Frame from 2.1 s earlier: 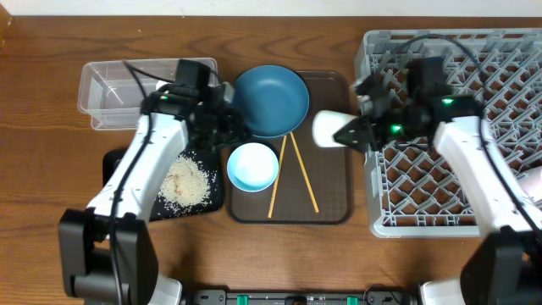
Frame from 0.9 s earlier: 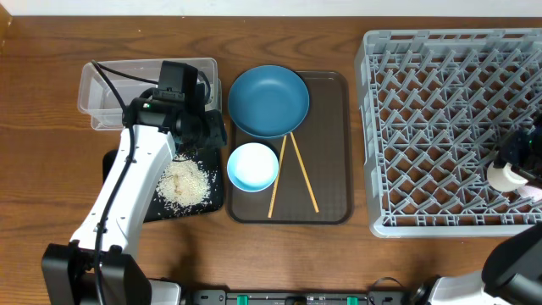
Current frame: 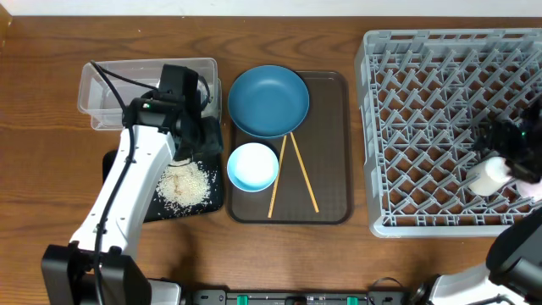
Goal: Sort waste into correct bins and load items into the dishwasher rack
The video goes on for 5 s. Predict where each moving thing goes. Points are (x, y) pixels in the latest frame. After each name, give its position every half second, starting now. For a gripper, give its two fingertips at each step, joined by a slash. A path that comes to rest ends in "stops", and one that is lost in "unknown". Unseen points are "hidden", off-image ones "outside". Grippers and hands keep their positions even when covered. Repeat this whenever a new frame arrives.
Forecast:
dark blue plate: (268, 101) (268, 101) (270, 102) (275, 107) (318, 69) (435, 49) (529, 37) hidden hidden hidden hidden
light blue bowl: (252, 167) (252, 167) (252, 169) (250, 182) (250, 187) stops
wooden chopstick: (304, 172) (304, 172) (305, 172) (312, 171) (314, 167) stops
robot's left gripper: (197, 147)/(219, 143) (182, 153)/(205, 147) (157, 161)/(182, 150) stops
robot's right gripper: (473, 147)/(509, 171) (393, 59)/(430, 61) (303, 91)/(329, 88) (310, 106)/(310, 106) (369, 58)/(369, 58) (526, 22)/(526, 22) outside outside outside outside outside

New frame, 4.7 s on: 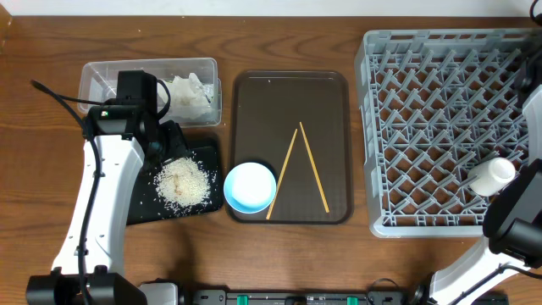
light blue bowl: (250, 187) (250, 187) (250, 187) (250, 187) (250, 187) (252, 189) (270, 164) (293, 124) hidden hidden (497, 69)
robot's right gripper: outside outside (533, 50)/outside (388, 64)/(418, 58) (292, 134)/(313, 121) (267, 182)/(281, 172) (279, 173)/(279, 173) (375, 65)/(375, 65) (491, 27)/(491, 27) (510, 44)/(510, 44) (512, 56)/(512, 56)

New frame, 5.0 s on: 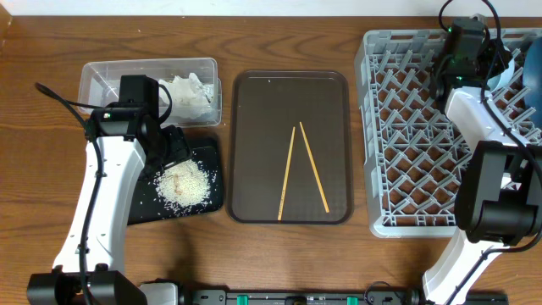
light blue bowl: (497, 69) (492, 68) (480, 74) (462, 86) (454, 88) stops
robot's right gripper: (512, 56)/(512, 56) (510, 55)/(510, 55) (478, 64)/(486, 59) (460, 74)/(476, 66) (406, 68)/(432, 60) (314, 135)/(334, 125) (308, 176)/(323, 171) (316, 174)/(331, 170) (312, 176)/(327, 172) (313, 178)/(329, 174) (323, 175)/(323, 175)

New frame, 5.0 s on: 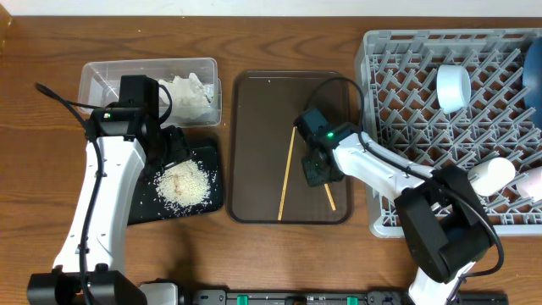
wooden chopstick: (320, 165) (352, 119) (390, 124) (386, 138) hidden hidden hidden hidden hidden hidden hidden
wooden chopstick: (287, 174) (287, 174) (287, 174) (287, 174) (287, 174) (287, 174) (293, 173) (309, 171) (341, 153) (373, 136) (384, 136)
robot's right gripper: (323, 175)/(323, 175) (344, 135)/(344, 135) (397, 139)/(397, 139) (379, 149)/(389, 149) (370, 114)/(384, 112) (297, 155)/(311, 151) (283, 176)/(296, 173) (311, 172)/(311, 172) (335, 129)/(335, 129) (386, 124)/(386, 124) (386, 145)/(386, 145)

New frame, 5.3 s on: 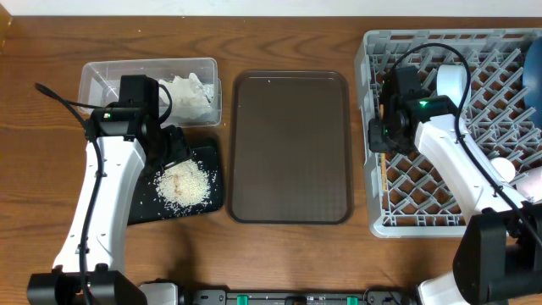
wooden chopstick: (383, 142) (382, 150) stops
robot's left gripper: (156, 167)/(185, 154) (176, 149)/(206, 141) (195, 158)/(226, 157) (182, 166)/(214, 166) (159, 185)/(207, 185) stops
robot's right gripper: (382, 142)/(385, 142) (379, 128)/(393, 129) (386, 131)/(417, 134) (394, 144)/(436, 145) (401, 171)/(448, 173) (400, 173)/(448, 174) (405, 174)/(455, 174) (400, 169)/(448, 167) (394, 174)/(440, 172) stops

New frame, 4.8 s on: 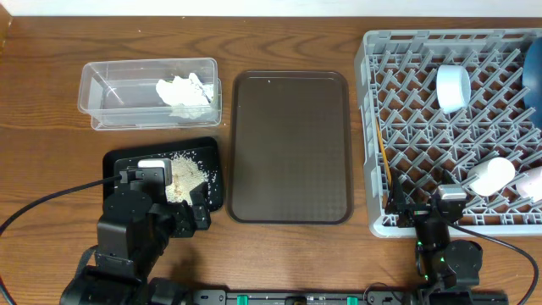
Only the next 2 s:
robot's left gripper: (159, 185)/(207, 185) (152, 188)/(200, 186) (154, 182)/(197, 178) (156, 174)/(199, 173) (156, 174)/(199, 173)

